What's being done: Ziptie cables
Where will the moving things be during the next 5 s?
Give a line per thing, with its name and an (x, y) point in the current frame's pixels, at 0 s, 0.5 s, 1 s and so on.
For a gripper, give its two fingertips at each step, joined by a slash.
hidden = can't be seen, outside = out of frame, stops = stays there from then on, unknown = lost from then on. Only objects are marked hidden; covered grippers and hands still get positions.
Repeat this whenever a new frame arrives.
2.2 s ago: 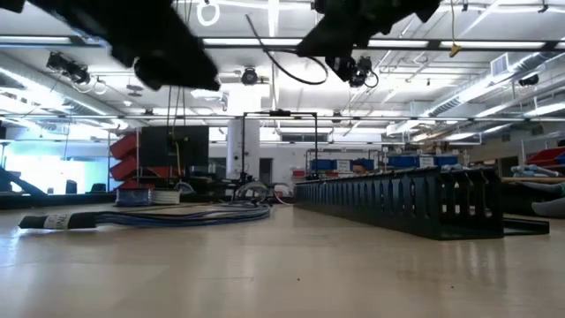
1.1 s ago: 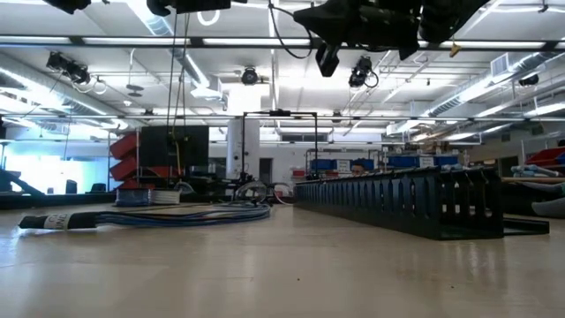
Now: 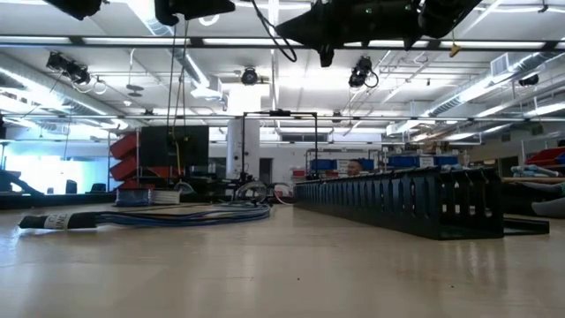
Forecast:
black zip tie: (275, 31) (284, 11) (275, 17) (265, 23) (266, 28) (241, 97) (216, 166) (201, 208) (201, 208) (201, 208) (209, 205)
robot's left gripper: (236, 5)/outside (240, 25)/(255, 8) (243, 14)/outside (242, 23)/(255, 4) (246, 24)/(257, 8) (256, 11)/(256, 11) (252, 12)/(252, 12) (190, 0)/(190, 0) outside stops
robot's right gripper: (277, 29)/(277, 29) (275, 3)/(275, 3) (262, 26)/(262, 26) (262, 25)/(262, 25) (263, 31)/(263, 31) (260, 26)/(260, 26) (262, 36)/(264, 38) (290, 98)/(291, 104) (233, 161)/(236, 165) (209, 183)/(213, 183) (220, 194)/(223, 194)

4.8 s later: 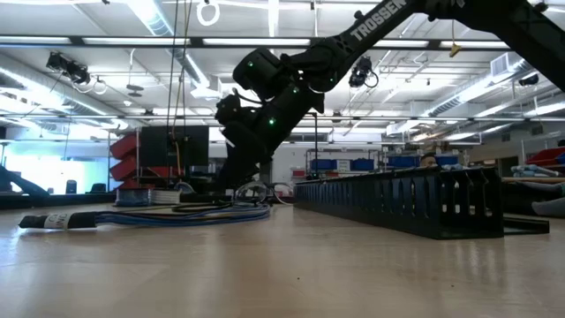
black zip tie: (201, 208) (221, 201) (221, 127) (268, 86) (329, 42) (344, 8) (316, 7) (319, 7) (322, 8) (323, 9) (320, 11)
robot's left gripper: outside outside outside outside outside outside outside (330, 3)/outside (329, 12)/outside (328, 12)/outside outside
robot's right gripper: (214, 189)/(218, 189) (226, 214)/(228, 213) (226, 168)/(226, 168) (276, 101)/(276, 101) (335, 58)/(335, 58) outside (316, 3)/(316, 3) (315, 11)/(315, 11) stops

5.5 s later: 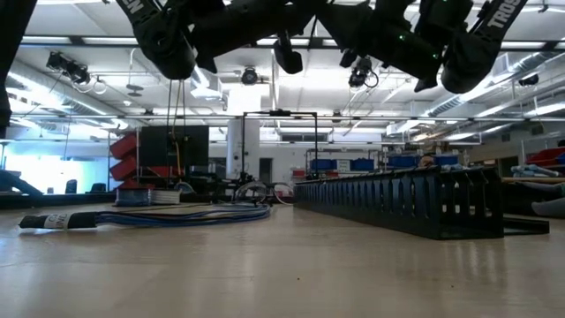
black zip tie: (316, 14) hidden (327, 47) (319, 49) (312, 51) (313, 48) (315, 46) (330, 37) (345, 28) hidden hidden
robot's left gripper: outside outside (327, 32)/(327, 32) (297, 50)/(297, 50) (297, 46)/(297, 46) (297, 45)/(297, 45) (297, 45)/(297, 45) (312, 39)/(312, 39) (284, 43)/(296, 44) outside outside
robot's right gripper: (314, 13)/(313, 17) (331, 25)/(323, 39) (376, 35)/(369, 49) (348, 35)/(345, 47) (325, 47)/(328, 52) (325, 41)/(328, 45) (327, 42)/(329, 44) (327, 41)/(327, 41) (338, 29)/(338, 29) outside outside

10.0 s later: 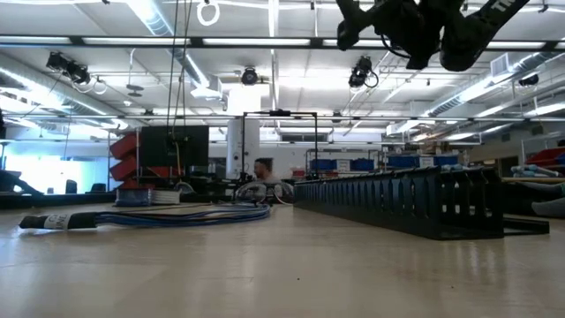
black zip tie: hidden (165, 32) (134, 73) (123, 84) (118, 85) (101, 110) (97, 131) (130, 122) (171, 130) (185, 148) (182, 168)
blue and black cable bundle: (154, 216) (154, 216) (154, 216) (157, 216) (160, 216) (186, 197) (201, 184) (195, 175) (187, 170) (176, 189) (171, 207)
robot's left gripper: outside (191, 31)/(191, 31) (140, 59)/(140, 59) (125, 77)/(125, 77) (123, 70)/(123, 70) (95, 88)/(95, 88) (97, 109)/(97, 109) (127, 131)/(127, 131) (175, 108)/(175, 108) (194, 133)/(194, 133) (190, 162)/(190, 162)
robot's right gripper: outside (327, 23)/(307, 50) (249, 98)/(237, 120) (187, 189)/(183, 196) (209, 235)/(208, 233) (221, 191)/(221, 191) (217, 171)/(217, 171) (201, 155)/(201, 155) (196, 148)/(196, 148) (209, 159)/(208, 160) (216, 117)/(214, 126)

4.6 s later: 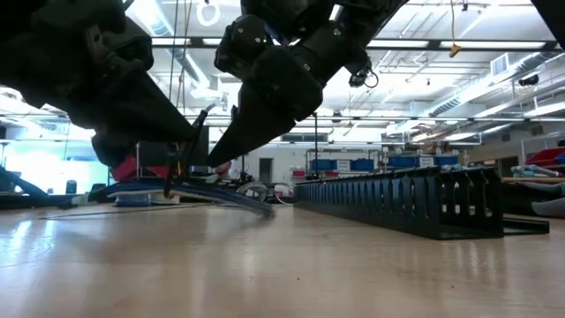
black zip tie: (185, 150) (181, 172) (198, 148) (192, 167) (192, 162) (192, 158) (195, 155) (198, 153) (203, 156) (209, 159) (212, 160)
blue and black cable bundle: (173, 196) (170, 210) (185, 203) (183, 211) (183, 210) (183, 208) (186, 207) (188, 207) (187, 209) stops
robot's left gripper: (193, 136)/(193, 136) (197, 156)/(197, 156) (201, 156)/(201, 156) (201, 157)/(201, 157) (202, 155)/(202, 155) (205, 150)/(205, 150) (208, 151)/(208, 151) (208, 152)/(208, 152) (207, 154)/(209, 148) (216, 138)/(220, 127) (219, 129)/(224, 121)
robot's right gripper: (210, 159)/(208, 162) (217, 118)/(216, 127) (221, 107)/(216, 126) (225, 107)/(219, 126) (209, 91)/(205, 109) (204, 88)/(201, 102) (201, 87)/(199, 97) (203, 98)/(203, 98) (212, 110)/(212, 110) (213, 115)/(213, 115) (210, 109)/(210, 109)

